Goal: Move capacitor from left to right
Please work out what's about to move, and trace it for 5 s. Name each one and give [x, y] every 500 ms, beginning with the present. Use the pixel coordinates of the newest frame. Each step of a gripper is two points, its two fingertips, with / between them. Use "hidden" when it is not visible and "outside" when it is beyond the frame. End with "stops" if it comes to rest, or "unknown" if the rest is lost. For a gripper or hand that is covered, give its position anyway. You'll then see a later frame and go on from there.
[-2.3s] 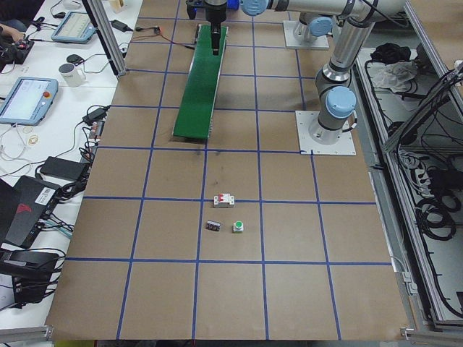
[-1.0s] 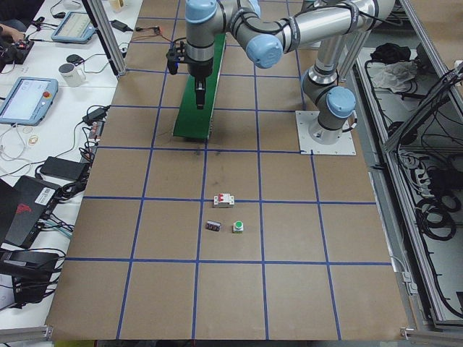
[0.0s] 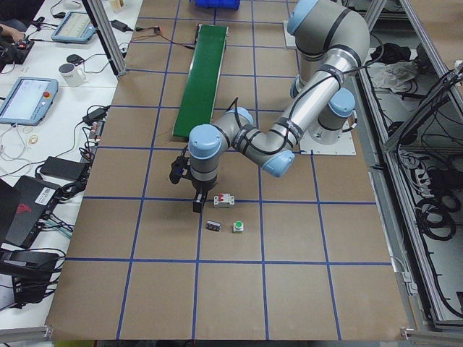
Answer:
dark cylindrical capacitor: [213, 226] [213, 226] [213, 226] [213, 226] [215, 227] [218, 227] [207, 186] [195, 147] [186, 118] stops
robot's left gripper: [201, 217]/[208, 195] [204, 231]/[211, 209] [205, 235]/[212, 215] [210, 232]/[216, 214] [216, 231]/[218, 223] [220, 231]/[222, 224] [217, 198]/[218, 190] [192, 144]/[193, 137] [189, 122]/[190, 116] stops

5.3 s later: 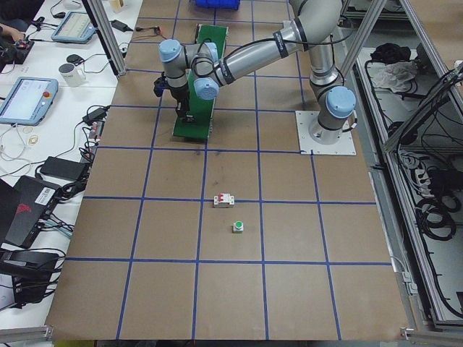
dark cylindrical capacitor: [187, 119] [188, 112] [190, 105] [191, 98] [193, 91] [195, 84] [196, 79] [197, 74] [199, 67] [200, 62] [202, 56]
robot's left gripper: [186, 120]/[188, 113] [189, 110]/[191, 96] [196, 73]/[199, 59] [202, 58]/[205, 45] [208, 57]/[211, 43] [213, 57]/[216, 43] stops
robot's right gripper: outside outside [220, 5]/outside [212, 27]/[212, 17] [209, 37]/[209, 28] [207, 39]/[208, 32] [208, 40]/[209, 34] stops

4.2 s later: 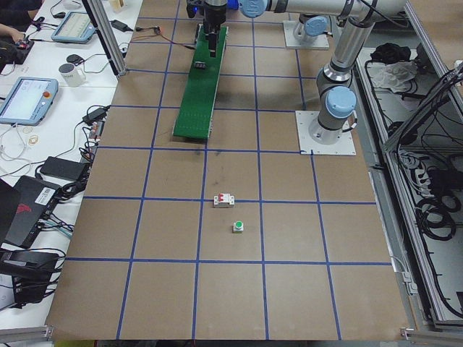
dark cylindrical capacitor: [200, 65] [201, 59] [202, 54] [203, 49] [205, 44] hidden hidden hidden hidden hidden hidden
robot's right gripper: [208, 40]/[209, 34] [208, 40]/[210, 34] [208, 42]/[211, 36] [208, 44]/[211, 38] [208, 45]/[211, 40] [208, 42]/[209, 38] [204, 15]/[204, 11] outside outside outside outside

